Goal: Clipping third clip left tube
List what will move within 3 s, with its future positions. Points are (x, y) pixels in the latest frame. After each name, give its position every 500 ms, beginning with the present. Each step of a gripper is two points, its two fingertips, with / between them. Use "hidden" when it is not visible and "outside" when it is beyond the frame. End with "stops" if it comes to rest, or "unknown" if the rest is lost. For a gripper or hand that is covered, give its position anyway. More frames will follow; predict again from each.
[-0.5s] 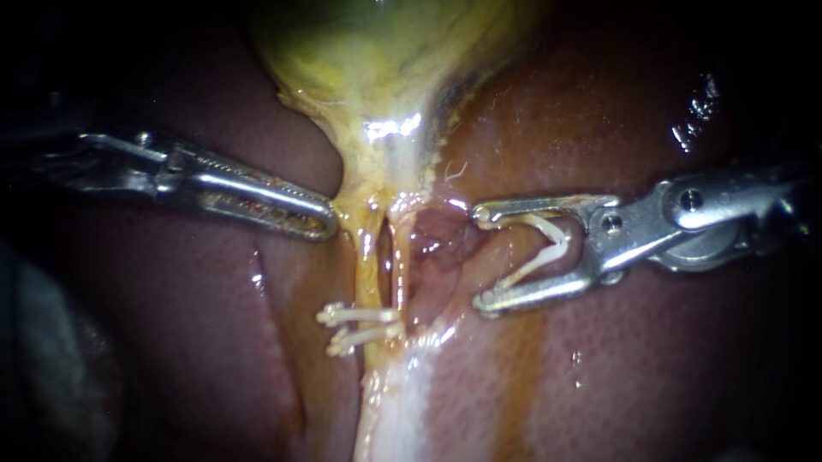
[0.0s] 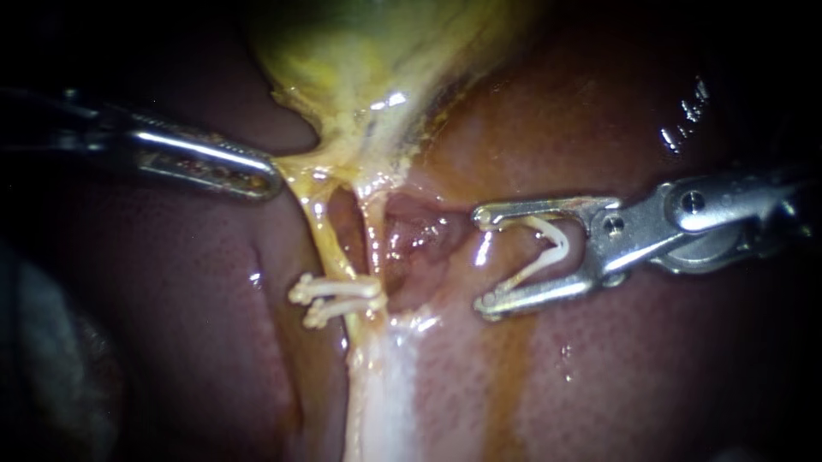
white surgical clip: (529, 257) (465, 257) (402, 258) (349, 258) (305, 246) (289, 223) (290, 194)
yellow duct tube: (329, 249) (328, 249) (327, 249) (325, 249) (323, 249) (323, 240) (324, 226)
right gripper: (474, 216)/(475, 307) (417, 220)/(407, 304) (359, 225)/(339, 300) (312, 226)/(288, 295) (263, 219)/(241, 280) (240, 205)/(223, 249) (236, 189)/(225, 208)

